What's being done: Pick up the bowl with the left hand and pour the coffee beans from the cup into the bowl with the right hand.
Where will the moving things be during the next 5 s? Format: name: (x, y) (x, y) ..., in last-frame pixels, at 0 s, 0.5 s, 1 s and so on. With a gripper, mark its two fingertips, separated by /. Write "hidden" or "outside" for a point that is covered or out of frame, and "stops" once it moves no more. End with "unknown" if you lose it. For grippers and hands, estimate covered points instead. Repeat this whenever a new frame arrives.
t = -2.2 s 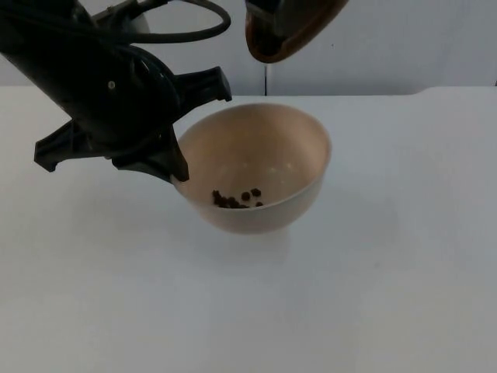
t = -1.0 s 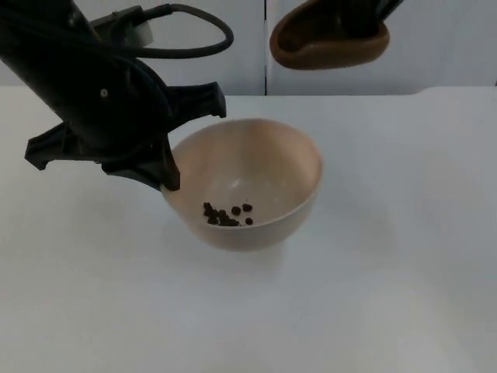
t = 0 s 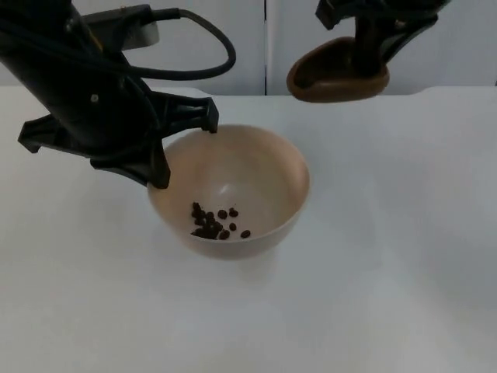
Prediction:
beige plastic bowl: (228, 191) (226, 211) (223, 231) (221, 243) stops
brown triangular wooden cup: (339, 72) (355, 127) (371, 183) (381, 220) (381, 231) (381, 240) stops
dark coffee beans: (213, 224) (212, 244) (212, 264) (211, 277) stops
robot's left gripper: (161, 180)/(162, 179) (160, 196)/(161, 196) (158, 231)/(160, 231) (161, 231)/(162, 231) (161, 231)/(162, 231) (160, 232)/(162, 232) (138, 230)/(185, 231) (120, 118)/(191, 114) outside outside outside
robot's right gripper: (367, 63)/(375, 60) (369, 90)/(377, 88) (404, 179)/(412, 176) (406, 211)/(415, 209) (407, 231)/(415, 229) (410, 232)/(418, 230) (391, 234)/(436, 225) (409, 86)/(461, 78) outside outside outside

